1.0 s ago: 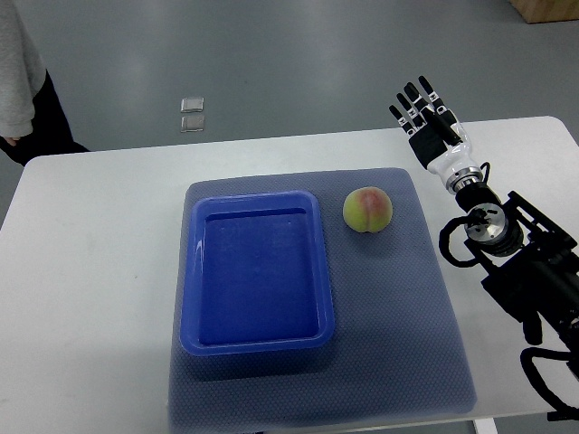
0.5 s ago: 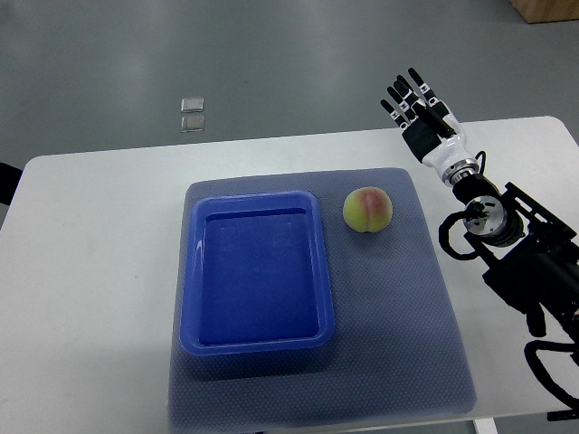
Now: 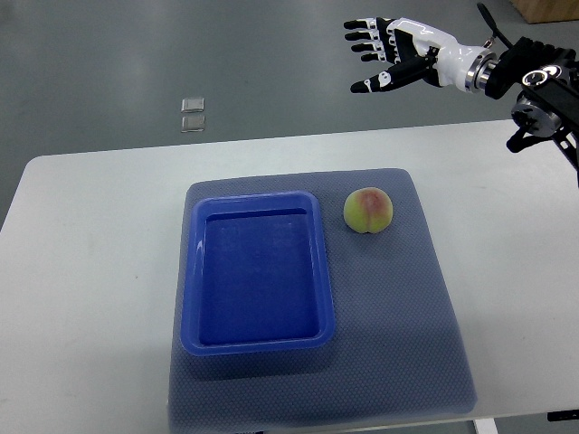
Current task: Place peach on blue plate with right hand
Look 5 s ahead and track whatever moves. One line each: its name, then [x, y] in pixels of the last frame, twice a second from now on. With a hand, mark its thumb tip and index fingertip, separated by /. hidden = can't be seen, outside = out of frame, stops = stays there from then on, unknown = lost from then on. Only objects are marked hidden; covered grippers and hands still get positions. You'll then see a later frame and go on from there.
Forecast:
yellow-red peach: [367, 210] [367, 210] [367, 210] [367, 210] [367, 210] [321, 200] [275, 191] [256, 208] [263, 233] [260, 259] [260, 259]
black and white robot hand: [353, 89]/[345, 25] [365, 171]/[318, 128] [368, 191]/[327, 152] [370, 211]/[336, 177] [373, 231]/[344, 202] [331, 221]/[297, 194] [289, 212]/[249, 186] [270, 230]/[230, 202] [273, 255]/[237, 227] [270, 279]/[231, 248] [269, 258]/[219, 215]

